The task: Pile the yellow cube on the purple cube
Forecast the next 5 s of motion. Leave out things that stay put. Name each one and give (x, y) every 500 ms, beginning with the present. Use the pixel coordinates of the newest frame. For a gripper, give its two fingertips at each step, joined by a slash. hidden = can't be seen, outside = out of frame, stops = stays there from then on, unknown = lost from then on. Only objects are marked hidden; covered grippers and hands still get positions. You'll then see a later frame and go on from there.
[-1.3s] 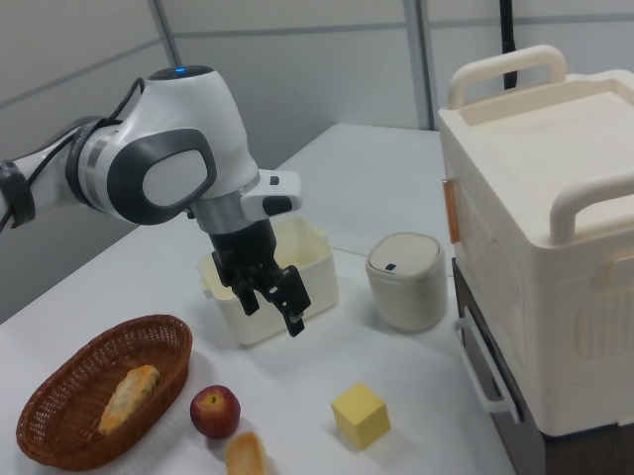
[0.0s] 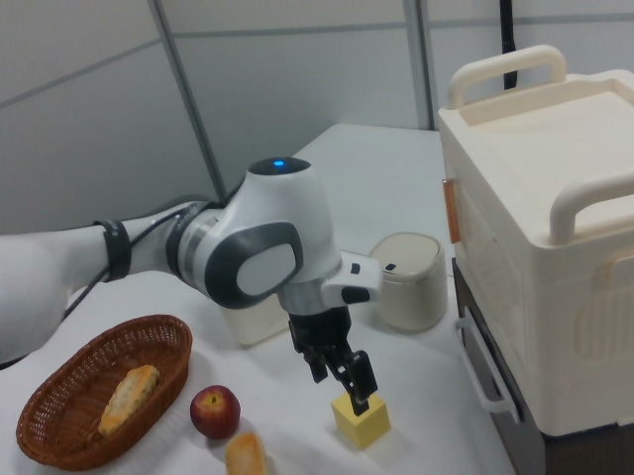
yellow cube: (361, 416) (361, 416) (361, 416) (362, 408) (365, 397) hidden hidden hidden hidden hidden hidden
gripper: (361, 409)/(324, 380) (367, 428)/(331, 400) (371, 428)/(335, 402) (371, 425)/(347, 406) (380, 408)/(355, 389) (419, 432)/(385, 412) outside outside outside outside outside

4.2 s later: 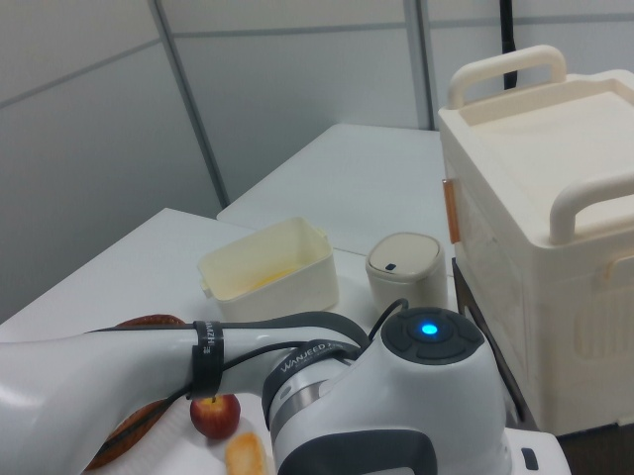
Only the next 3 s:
gripper: outside outside outside outside (454, 460)/(397, 423) (318, 339)/(276, 318) (279, 319)/(241, 300)

